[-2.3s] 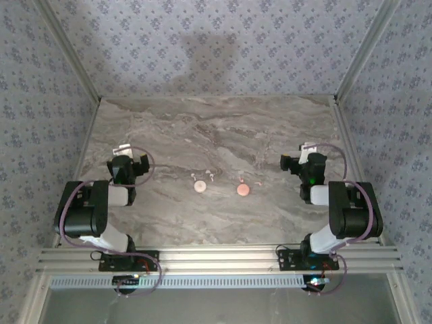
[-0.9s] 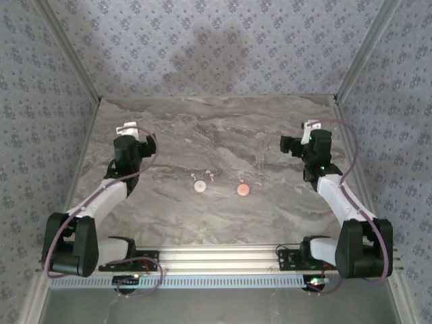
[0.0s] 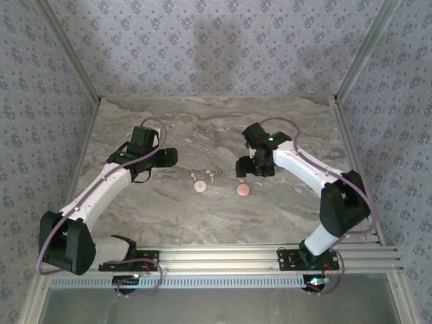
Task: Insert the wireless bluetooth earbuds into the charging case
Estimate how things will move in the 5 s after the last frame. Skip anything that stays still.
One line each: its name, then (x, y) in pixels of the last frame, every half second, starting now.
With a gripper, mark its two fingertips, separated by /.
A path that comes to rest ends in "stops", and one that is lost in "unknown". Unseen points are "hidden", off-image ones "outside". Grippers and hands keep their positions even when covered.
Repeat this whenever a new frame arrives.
round pink charging case: (243, 190) (243, 190) (243, 190) (243, 190) hidden hidden (220, 161) (213, 165) (213, 167) (213, 169) (215, 171)
robot's left gripper: (154, 156)/(173, 155) (154, 157)/(173, 156) (153, 158)/(172, 157) (153, 159)/(172, 158) (166, 160)/(182, 160) (192, 162)/(203, 171) (203, 163)/(212, 176) (206, 160)/(214, 171) (210, 165)/(213, 170) (210, 171)/(212, 175) (213, 172)/(214, 176)
robot's right gripper: (242, 175)/(260, 174) (235, 185)/(253, 184) (235, 189)/(250, 188) (236, 192)/(250, 191) (240, 190)/(252, 189) (229, 167)/(238, 166) (213, 163)/(220, 160) (208, 167)/(214, 164) (209, 169)/(219, 164) (229, 175)/(236, 160) (229, 178)/(231, 164)

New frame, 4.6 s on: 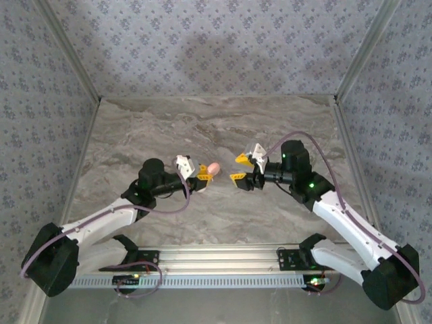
round pink charging case: (213, 169) (215, 172) (217, 173) (219, 176) (219, 177) (219, 179) stops
robot's left gripper: (210, 171)/(212, 176) (213, 174)/(214, 178) (215, 175)/(215, 179) (214, 171)/(216, 183) (213, 176)/(215, 189) (214, 181)/(215, 187) (217, 180)/(217, 184) (218, 180)/(219, 184) (217, 177)/(219, 189) stops
robot's right gripper: (231, 176)/(236, 162) (229, 179)/(230, 165) (221, 179)/(220, 167) (223, 178)/(222, 174) (223, 180)/(223, 176) (222, 184)/(221, 180) (231, 189)/(231, 177) (224, 185)/(223, 174) (223, 180)/(223, 177) (221, 183)/(221, 179) (220, 183)/(220, 180)

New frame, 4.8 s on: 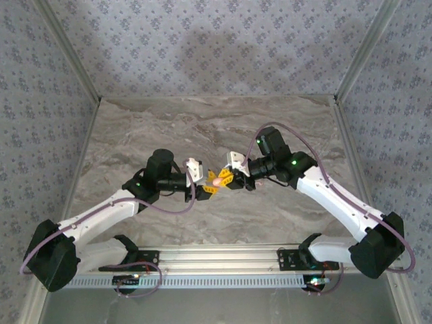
round pink charging case: (219, 182) (219, 182) (218, 182) (218, 179) (215, 176) (210, 173) (207, 171) (206, 170) stops
robot's left gripper: (217, 180)/(218, 190) (217, 181)/(218, 189) (217, 182)/(218, 188) (216, 181)/(217, 186) (213, 178)/(214, 182) (207, 176)/(209, 180) (205, 174)/(207, 178) stops
robot's right gripper: (220, 183)/(220, 180) (220, 184)/(219, 181) (221, 187)/(220, 174) (224, 172)/(226, 161) (230, 163)/(234, 153) (249, 170)/(259, 169) (235, 181)/(243, 182) (232, 178)/(240, 179) (236, 172)/(246, 173) (234, 167)/(244, 166) (232, 175)/(240, 174)

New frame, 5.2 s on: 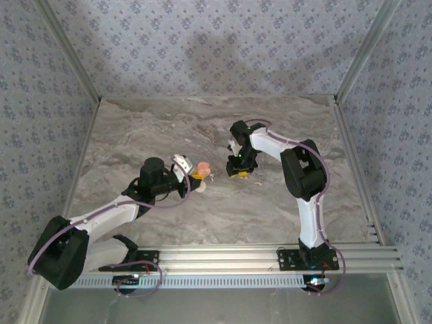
round pink charging case: (203, 169) (203, 169) (203, 169) (203, 169) (203, 169) (203, 169) (205, 171) (210, 171) (217, 169) (221, 169) (221, 167)
robot's left gripper: (201, 173)/(204, 176) (202, 173)/(204, 176) (201, 173)/(203, 176) (201, 172)/(204, 176) (201, 172)/(204, 176) (201, 172)/(204, 176) (202, 173)/(204, 177) (211, 177)/(212, 180) (220, 174)/(221, 177) (220, 172)/(222, 175) (220, 171)/(222, 174)
robot's right gripper: (232, 176)/(240, 175) (231, 185)/(238, 183) (243, 174)/(251, 172) (241, 176)/(249, 175) (240, 178)/(247, 177) (241, 179)/(248, 177) (243, 179)/(248, 177) (242, 168)/(246, 168) (229, 159)/(232, 157) (224, 164)/(227, 162) (221, 166)/(224, 163)

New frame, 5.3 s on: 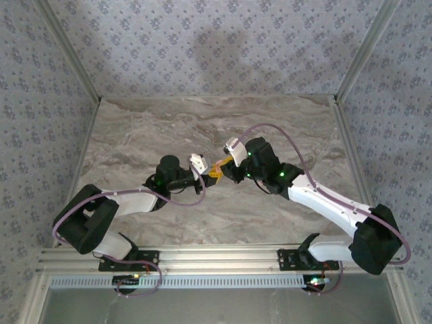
robot's left gripper: (220, 170)/(221, 174) (220, 170)/(222, 173) (220, 170)/(221, 173) (218, 169)/(220, 172) (218, 169)/(219, 173) (217, 170)/(219, 174) (215, 171)/(216, 175) (214, 171)/(216, 174) (212, 171)/(214, 174) stops
robot's right gripper: (221, 166)/(223, 163) (220, 165)/(223, 162) (219, 166)/(221, 163) (217, 166)/(220, 163) (214, 169)/(219, 163) (218, 164)/(226, 156) (246, 170)/(255, 171) (253, 192)/(263, 194) (251, 181)/(260, 183) (255, 173)/(265, 173) (253, 175)/(261, 174)

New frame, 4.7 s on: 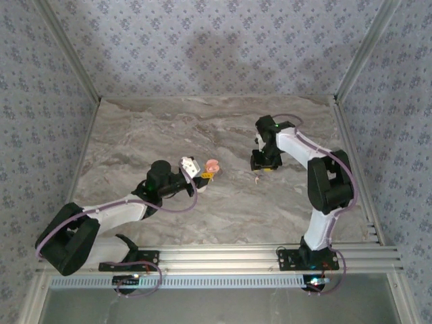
round pink charging case: (212, 167) (212, 166) (211, 166) (211, 166) (217, 169) (224, 166) (225, 163) (225, 161) stops
first pink earbud: (211, 169) (211, 169) (211, 169) (210, 169) (217, 171) (223, 168) (225, 165) (224, 163) stops
second pink earbud: (257, 180) (257, 180) (256, 180) (257, 180) hidden (233, 161) (231, 161) stops
robot's left gripper: (210, 170)/(212, 173) (210, 169)/(211, 173) (209, 169)/(211, 173) (209, 169)/(211, 172) (215, 171)/(217, 174) (224, 169)/(226, 172) (225, 166)/(227, 169) (225, 164)/(227, 167) (225, 163)/(226, 166) stops
robot's right gripper: (256, 170)/(265, 170) (253, 176)/(261, 175) (254, 179)/(259, 178) (256, 179)/(260, 178) (252, 167)/(255, 167) (238, 153)/(241, 152) (232, 154)/(234, 153) (229, 157)/(232, 155) stops

